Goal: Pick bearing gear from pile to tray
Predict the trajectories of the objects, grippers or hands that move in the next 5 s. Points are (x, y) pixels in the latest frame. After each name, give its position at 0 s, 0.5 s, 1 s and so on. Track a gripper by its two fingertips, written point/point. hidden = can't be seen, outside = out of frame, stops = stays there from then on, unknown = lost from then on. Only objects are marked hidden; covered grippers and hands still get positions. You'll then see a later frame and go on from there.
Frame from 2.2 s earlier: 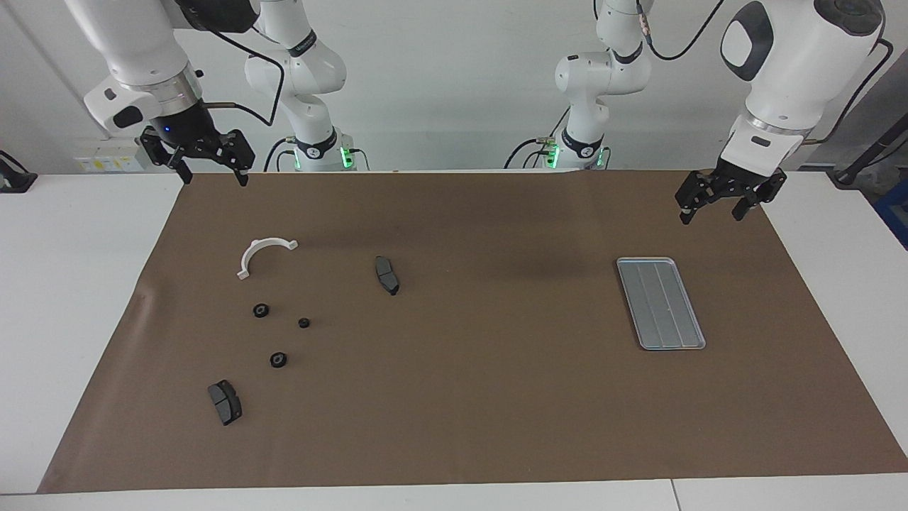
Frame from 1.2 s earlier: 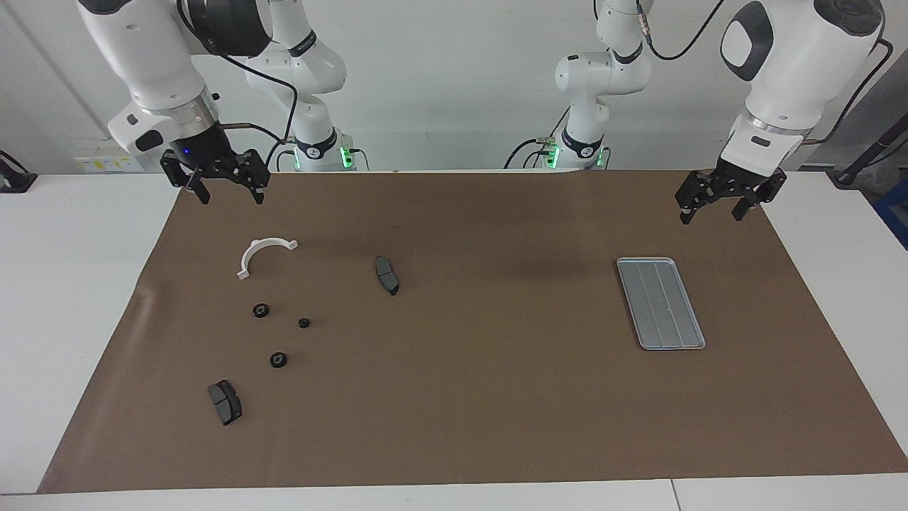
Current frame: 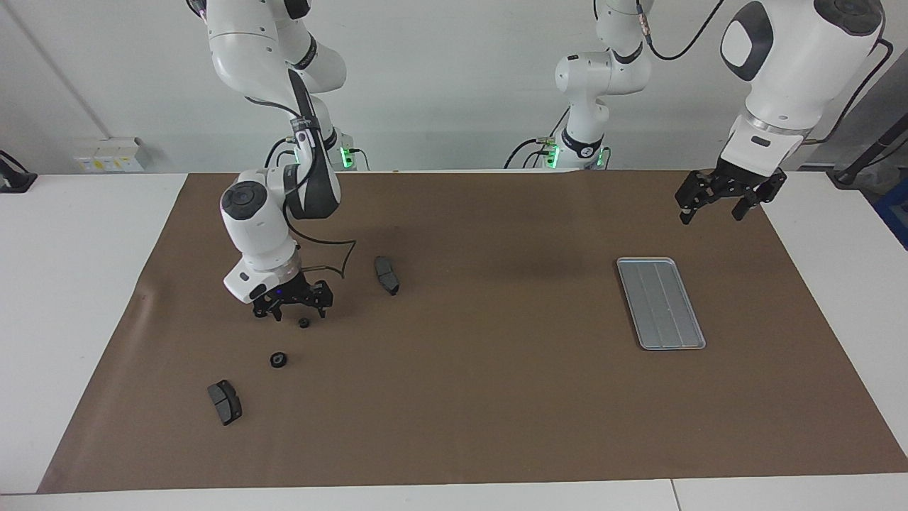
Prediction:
small black bearing gear: (304, 322) (304, 322) (304, 322) (304, 322) (303, 322) (312, 319) (363, 305) (424, 292) (481, 288) (491, 293) (485, 298)
robot's right gripper: (281, 318)/(321, 315) (286, 318)/(322, 315) (288, 321)/(318, 318) (292, 322)/(314, 320) (294, 322)/(308, 321) (296, 322)/(306, 321) (320, 305)/(330, 305) (423, 292)/(433, 293) (491, 283)/(500, 284) (486, 293)/(495, 295) (460, 298)/(491, 302)

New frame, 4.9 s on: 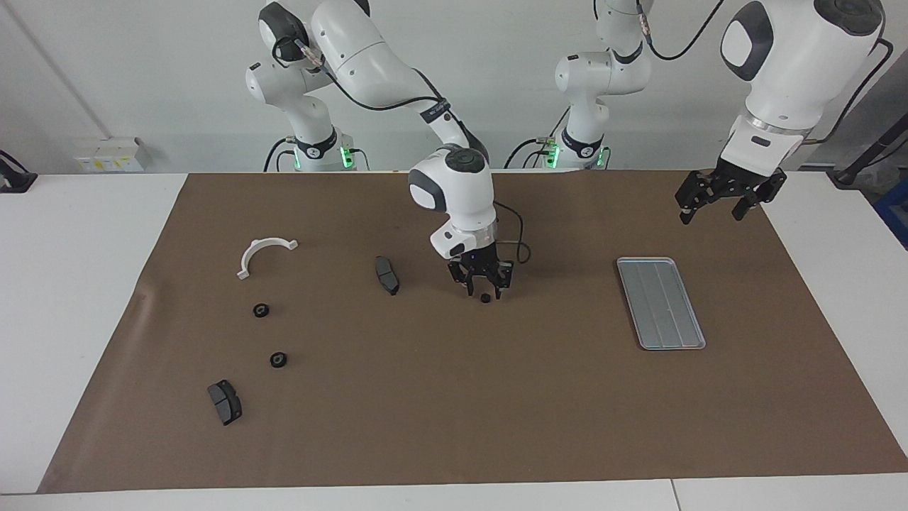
black bearing gear: (261, 309) (261, 309) (261, 309) (261, 309) (261, 309) (261, 309) (261, 309) (263, 305) (269, 297) (290, 282) (298, 281)
robot's left gripper: (688, 219)/(737, 215) (688, 219)/(737, 215) (688, 219)/(737, 215) (688, 219)/(737, 215) (686, 213)/(735, 209) (677, 209)/(729, 210) (657, 217)/(708, 222) (563, 232)/(609, 235) (498, 269)/(543, 269) (465, 298)/(508, 295) (466, 302)/(505, 299)
robot's right gripper: (474, 295)/(497, 298) (382, 303)/(423, 311) (283, 319)/(327, 315) (242, 319)/(283, 305) (239, 316)/(278, 301) (244, 312)/(275, 300) (251, 312)/(266, 306) (251, 312)/(266, 307) (263, 296)/(279, 293) (285, 281)/(301, 279) (291, 280)/(307, 278)

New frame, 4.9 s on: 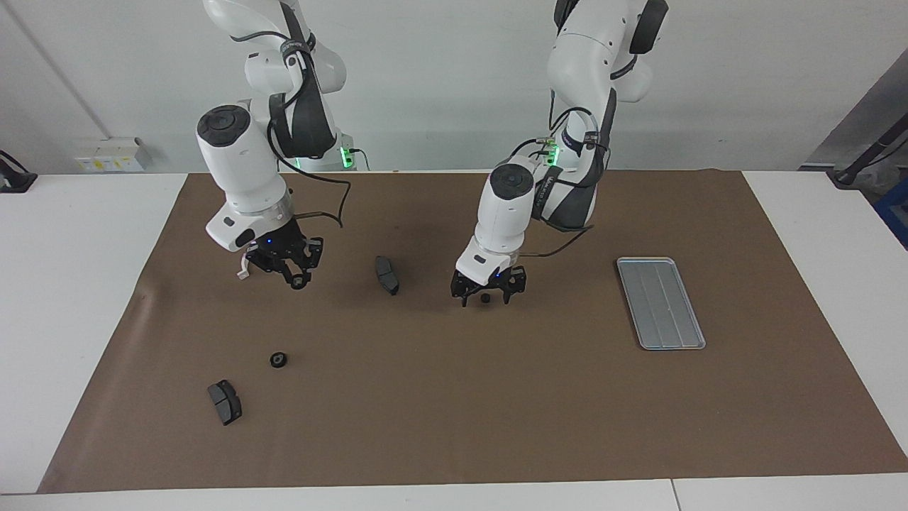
small black bearing gear: (485, 298) (485, 298) (485, 298) (485, 298) (485, 298) (485, 298) (485, 298) (485, 298) (526, 304) (589, 312) (649, 314)
black bearing gear: (298, 281) (298, 281) (298, 281) (299, 281) (299, 281) (299, 281) (299, 281) (299, 281) (342, 280) (406, 277) (456, 278)
robot's left gripper: (465, 304)/(504, 301) (465, 294)/(503, 291) (465, 297)/(503, 294) (466, 301)/(499, 299) (468, 301)/(497, 299) (473, 302)/(493, 300) (476, 302)/(491, 301) (479, 302)/(488, 301) (491, 300)/(501, 300) (576, 314)/(587, 315) (661, 313)/(672, 316)
robot's right gripper: (291, 280)/(307, 278) (291, 280)/(307, 278) (291, 280)/(307, 278) (293, 279)/(309, 278) (293, 279)/(309, 278) (293, 279)/(309, 278) (293, 279)/(309, 278) (293, 279)/(309, 278) (308, 276)/(323, 276) (394, 274)/(409, 275) (460, 275)/(474, 276)

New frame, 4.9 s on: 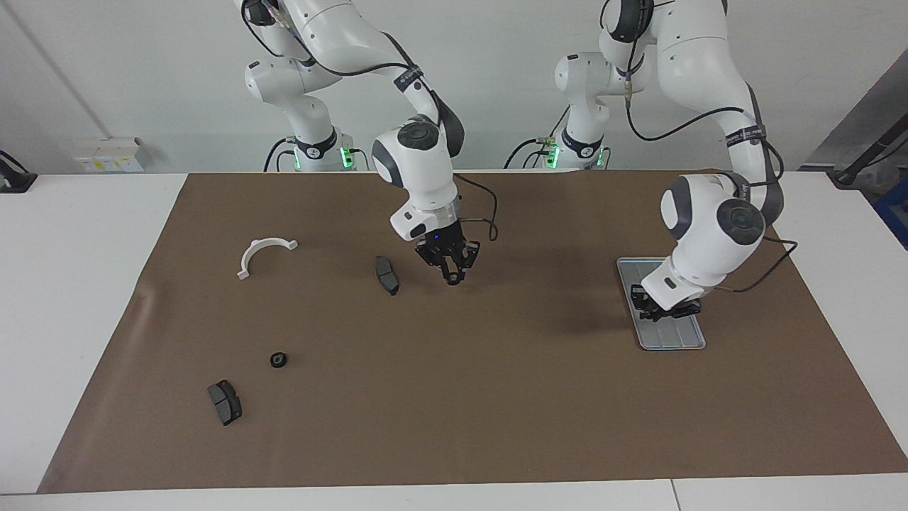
small black bearing gear: (647, 315) (655, 310) (663, 305) stops
black bearing gear: (453, 277) (466, 280) (478, 282) stops
black bearing gear: (278, 359) (278, 359) (278, 359) (278, 359) (278, 359) (278, 359) (278, 359) (278, 359) (278, 359) (281, 355) (291, 330)
robot's left gripper: (646, 316)/(656, 318) (664, 309)/(674, 311) (661, 306)/(671, 309) (653, 304)/(678, 311) (616, 308)/(641, 311) (545, 299)/(569, 296) (489, 288)/(512, 284) (471, 289)/(492, 286) stops
robot's right gripper: (448, 277)/(462, 278) (473, 277)/(490, 279) (430, 285)/(468, 290) (334, 311)/(377, 313) (267, 331)/(312, 323) (256, 354)/(298, 340) (257, 366)/(295, 353) (262, 365)/(295, 354) (271, 364)/(289, 357) (272, 362)/(287, 357) (276, 339)/(292, 337)

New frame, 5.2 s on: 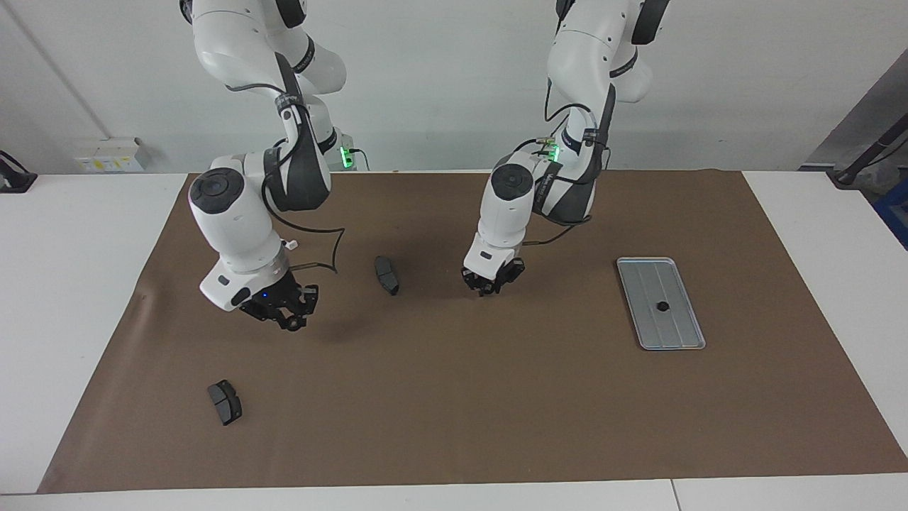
black bearing gear: (484, 288) (574, 311) (650, 309) (662, 310) (660, 313) stops
black bearing gear: (294, 322) (353, 304) (436, 298) (475, 298) (482, 305) stops
robot's left gripper: (480, 293)/(493, 291) (568, 315)/(583, 314) (646, 314)/(661, 316) (655, 313)/(670, 316) (652, 312)/(674, 317) (633, 313)/(655, 317) (548, 307)/(568, 306) (495, 298)/(512, 295) (472, 306)/(487, 302) stops
robot's right gripper: (284, 327)/(301, 324) (344, 306)/(361, 305) (429, 300)/(445, 300) (474, 300)/(488, 301) (471, 306)/(495, 308) (428, 304)/(468, 310) (314, 296)/(361, 304) (258, 263)/(307, 271) (201, 228)/(252, 234) (156, 184)/(208, 187) (162, 181)/(214, 184)

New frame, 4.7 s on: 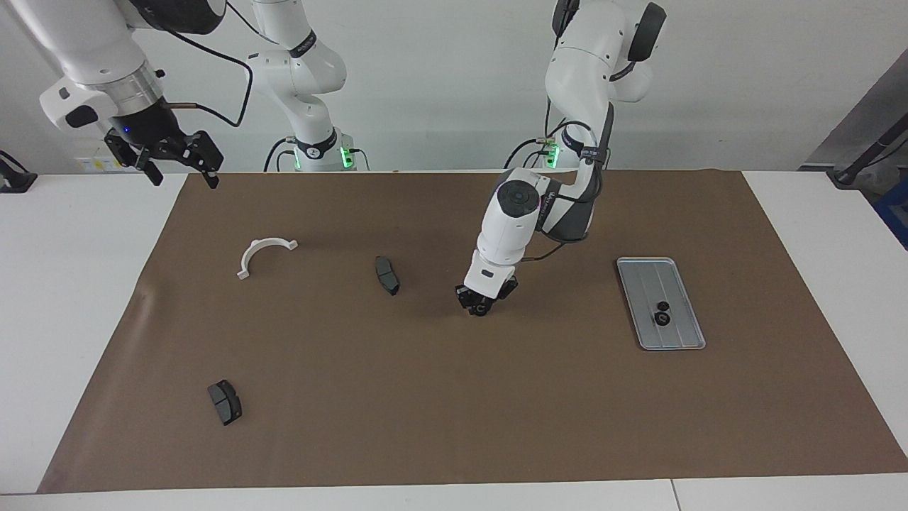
black bearing gear: (480, 308) (480, 308) (480, 308) (480, 308) (480, 308) (480, 309) (524, 319) (614, 315) (661, 301) (669, 288) (666, 284)
robot's left gripper: (470, 312)/(485, 308) (466, 311)/(488, 306) (466, 311)/(488, 306) (467, 310)/(486, 306) (470, 310)/(483, 307) (471, 311)/(484, 308) (511, 320)/(525, 317) (610, 315)/(625, 316) (663, 298)/(677, 302) (668, 282)/(681, 287) (663, 281)/(676, 286)

